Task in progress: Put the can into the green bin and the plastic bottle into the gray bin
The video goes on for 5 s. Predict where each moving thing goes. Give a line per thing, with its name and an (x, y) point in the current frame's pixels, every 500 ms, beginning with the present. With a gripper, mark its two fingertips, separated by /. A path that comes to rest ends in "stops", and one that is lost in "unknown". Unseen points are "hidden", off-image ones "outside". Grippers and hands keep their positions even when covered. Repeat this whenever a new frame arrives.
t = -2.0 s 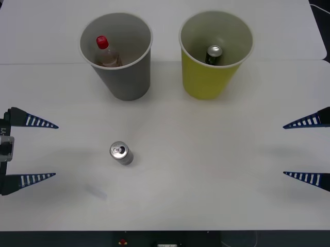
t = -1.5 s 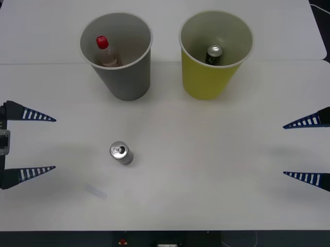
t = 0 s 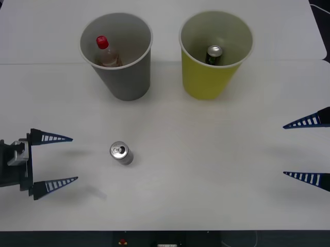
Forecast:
black Pepsi can: (122, 153) (122, 153) (122, 153) (122, 153) (122, 153) (121, 153) (122, 154) (125, 155) (134, 152) (151, 138) (167, 109)
robot's left gripper: (78, 176)/(73, 141) (90, 174)/(84, 142) (108, 170)/(99, 140) (126, 168)/(117, 139) (138, 166)/(128, 138) (136, 157)/(131, 145) (131, 152)/(130, 150) (135, 153)/(134, 151) (146, 152)/(146, 150) (166, 137)/(164, 135) (181, 108)/(179, 106)

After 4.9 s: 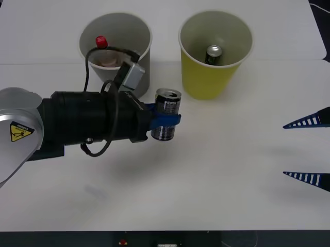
black Pepsi can: (166, 114) (173, 72) (184, 31) (202, 21) (211, 22) (219, 24) (217, 44) (211, 63) stops
robot's left gripper: (181, 113)/(179, 111) (189, 73)/(187, 71) (200, 33)/(197, 31) (215, 23)/(213, 21) (232, 21)/(230, 20) (233, 23)/(230, 22) (244, 29)/(219, 16) (236, 36)/(209, 17) (203, 60)/(182, 34) (167, 101)/(153, 67) (120, 140)/(115, 100)

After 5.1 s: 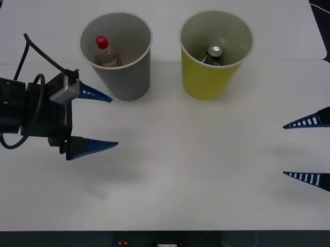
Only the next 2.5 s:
robot's left gripper: (115, 144)/(111, 104) (83, 168)/(84, 126) (62, 179)/(63, 137) (49, 182)/(54, 140) (45, 183)/(54, 139) unknown

